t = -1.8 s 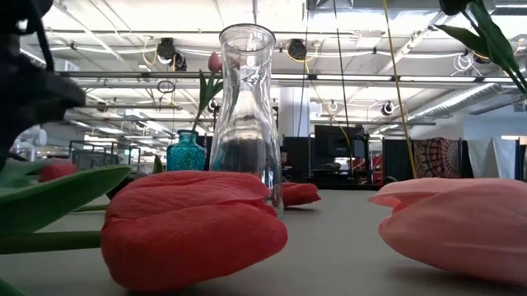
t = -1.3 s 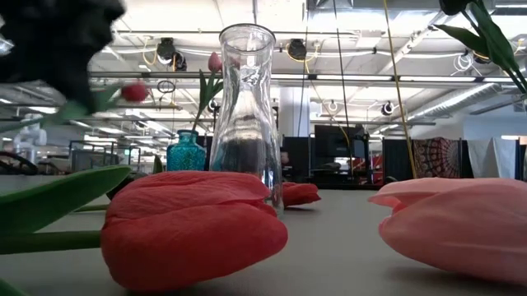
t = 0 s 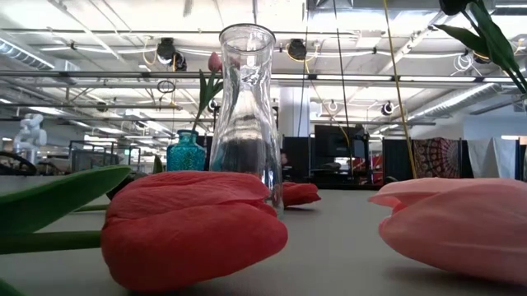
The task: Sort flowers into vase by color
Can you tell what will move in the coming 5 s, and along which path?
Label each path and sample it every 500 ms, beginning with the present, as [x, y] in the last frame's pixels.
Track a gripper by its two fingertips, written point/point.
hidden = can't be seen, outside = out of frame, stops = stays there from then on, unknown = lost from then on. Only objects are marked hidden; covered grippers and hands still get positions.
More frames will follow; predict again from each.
red tulip: hidden hidden [239, 9] [238, 13] [237, 17] [236, 21] [259, 18] [252, 75] [250, 89] stops
robot's left gripper: outside outside outside outside outside outside outside outside [198, 25]/[206, 13] [186, 71]/[188, 61] [175, 112]/[176, 105]

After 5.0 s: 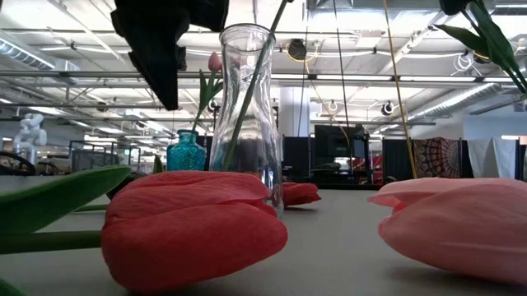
red tulip: [250, 89] [250, 89] [250, 89] [250, 89] [250, 89] [250, 89] [250, 89] [255, 88] [266, 86] [263, 74] [238, 66]
red tulip: [155, 224] [155, 224] [155, 224] [155, 224] [155, 224] [155, 224] [152, 223] [147, 183] [148, 83] [140, 3] [102, 8]
clear glass vase: [246, 129] [246, 129] [246, 129] [246, 129] [246, 129] [246, 129] [246, 129] [249, 129] [257, 130] [259, 129] [248, 127]
robot's left gripper: [175, 112]/[176, 105] [139, 119]/[138, 116] [89, 51]/[75, 29] outside [21, 117]/outside outside outside outside [95, 106]/[95, 105] [154, 4]/[154, 3] [172, 1]/[172, 1]

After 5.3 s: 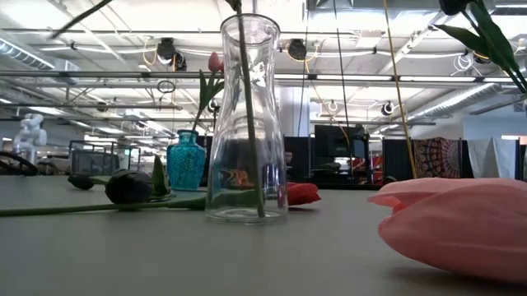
red tulip: [249, 97] [249, 97] [255, 99] [251, 99] [251, 99] [251, 99] [251, 99] [251, 99] [256, 101] stops
red tulip: [82, 17] hidden hidden hidden hidden hidden hidden [246, 6] [249, 17] [250, 26] [253, 50]

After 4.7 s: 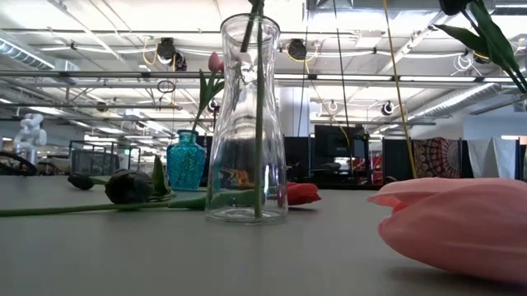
red tulip: [249, 27] [255, 63] [259, 67] [248, 68] [238, 69] [236, 88] [236, 98] [241, 98] [246, 99] stops
robot's left gripper: outside outside outside outside outside outside outside outside [121, 38]/[113, 5] [134, 96]/[127, 80] [81, 135]/[69, 118]

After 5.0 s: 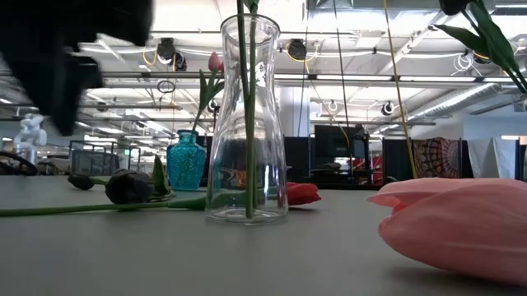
red tulip: [206, 201] [206, 201] [206, 201] [206, 201] [204, 201] [203, 201] [207, 196] [212, 186] [218, 175] [243, 87] [251, 45]
robot's left gripper: [81, 135]/[69, 118] outside outside outside outside outside outside outside [41, 160]/[41, 160] [95, 91]/[95, 91] [125, 34]/[125, 34]

